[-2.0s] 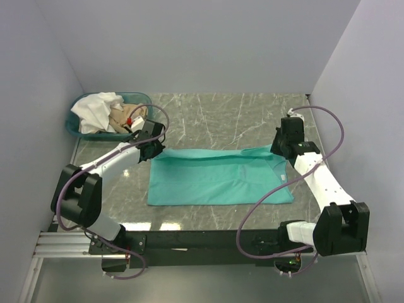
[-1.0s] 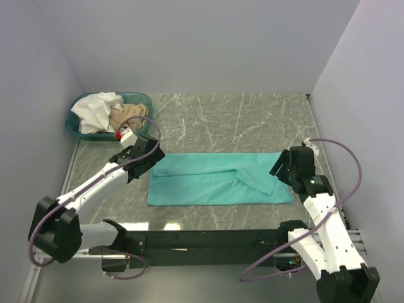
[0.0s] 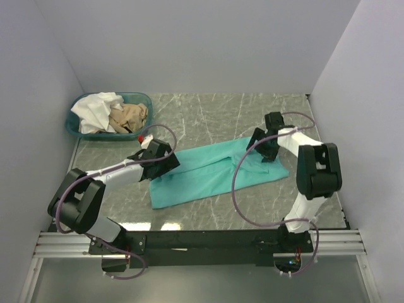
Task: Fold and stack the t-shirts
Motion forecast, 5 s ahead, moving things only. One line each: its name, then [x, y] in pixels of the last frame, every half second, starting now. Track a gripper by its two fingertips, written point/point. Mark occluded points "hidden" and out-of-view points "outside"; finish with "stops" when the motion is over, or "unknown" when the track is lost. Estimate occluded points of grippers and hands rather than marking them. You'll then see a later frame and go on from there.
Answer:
teal t-shirt: [216, 172] [218, 169] [218, 173] [218, 174] [218, 174] [218, 174] [218, 174] [218, 174] [218, 174] [218, 170] [218, 158]
robot's left gripper: [160, 174]/[178, 165] [187, 195]/[205, 186] [203, 214]/[222, 206] [203, 227]/[225, 222] [182, 208]/[203, 201] [177, 224]/[190, 221] [184, 226]/[188, 225] [187, 226]/[187, 226] [188, 226]/[188, 226] [191, 221]/[191, 221] [199, 185]/[199, 185]
robot's right gripper: [247, 153]/[261, 161] [225, 130]/[239, 133] [207, 124]/[221, 127] [208, 123]/[223, 126] [225, 118]/[244, 121] [235, 186]/[254, 188] [232, 200]/[250, 200] [225, 235]/[241, 229] [231, 238]/[241, 234] [234, 224]/[234, 224] [236, 191]/[236, 191]

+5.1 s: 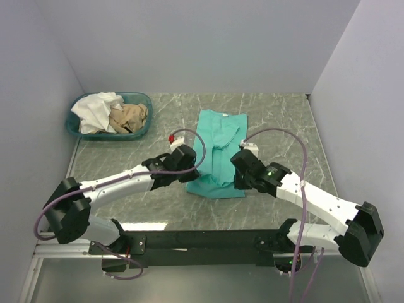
teal t-shirt: [218, 155] [218, 150] [218, 149] [218, 148] [218, 148] [218, 148] [219, 149] [219, 149] [218, 163] [217, 168] [217, 161]
robot's left gripper: [198, 175]/[198, 175] [199, 152]/[199, 152] [199, 149]/[199, 149] [190, 149]/[208, 144] [181, 156]/[199, 150] [180, 180]/[193, 176] [185, 181]/[191, 179] [192, 178]/[192, 178] [191, 195]/[191, 195] [187, 195]/[187, 195] [185, 167]/[185, 167]
robot's right gripper: [236, 183]/[236, 183] [239, 162]/[239, 162] [239, 154]/[239, 154] [234, 149]/[244, 150] [238, 159]/[252, 163] [237, 178]/[248, 181] [237, 182]/[247, 185] [240, 184]/[240, 184] [242, 199]/[242, 199] [243, 201]/[243, 201] [246, 173]/[246, 173]

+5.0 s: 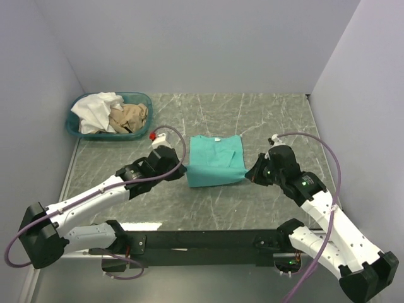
teal t-shirt: [217, 161] [217, 158] [217, 154] [216, 151] [215, 149] [215, 148] [215, 148] [215, 148] [219, 151] [249, 165] [280, 173]
robot's left gripper: [186, 169]/[186, 169] [186, 150]/[186, 150] [190, 135]/[190, 135] [191, 130]/[191, 130] [192, 127]/[195, 126] [180, 132]/[197, 126] [170, 166]/[187, 160] [157, 175]/[175, 167] [154, 176]/[172, 168] [153, 174]/[171, 167] [152, 172]/[171, 165]
robot's right gripper: [246, 175]/[246, 175] [247, 158]/[247, 158] [245, 146]/[245, 146] [242, 141]/[242, 141] [239, 137]/[243, 139] [241, 132]/[254, 138] [239, 152]/[252, 157] [237, 160]/[244, 162] [244, 165]/[244, 165] [277, 179]/[277, 179] [307, 182]/[307, 182]

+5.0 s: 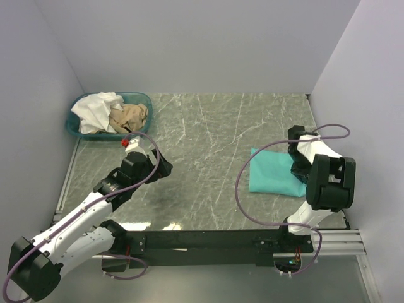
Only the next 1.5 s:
teal t-shirt: [279, 173] [289, 172] [297, 170] [297, 170]
robot's left gripper: [152, 172]/[171, 165] [152, 171]/[171, 165] [148, 170]/[168, 162] [144, 161]/[162, 151]
robot's right gripper: [306, 183]/[306, 183] [321, 176]/[322, 176] [321, 151]/[339, 163] [290, 140]/[307, 151]

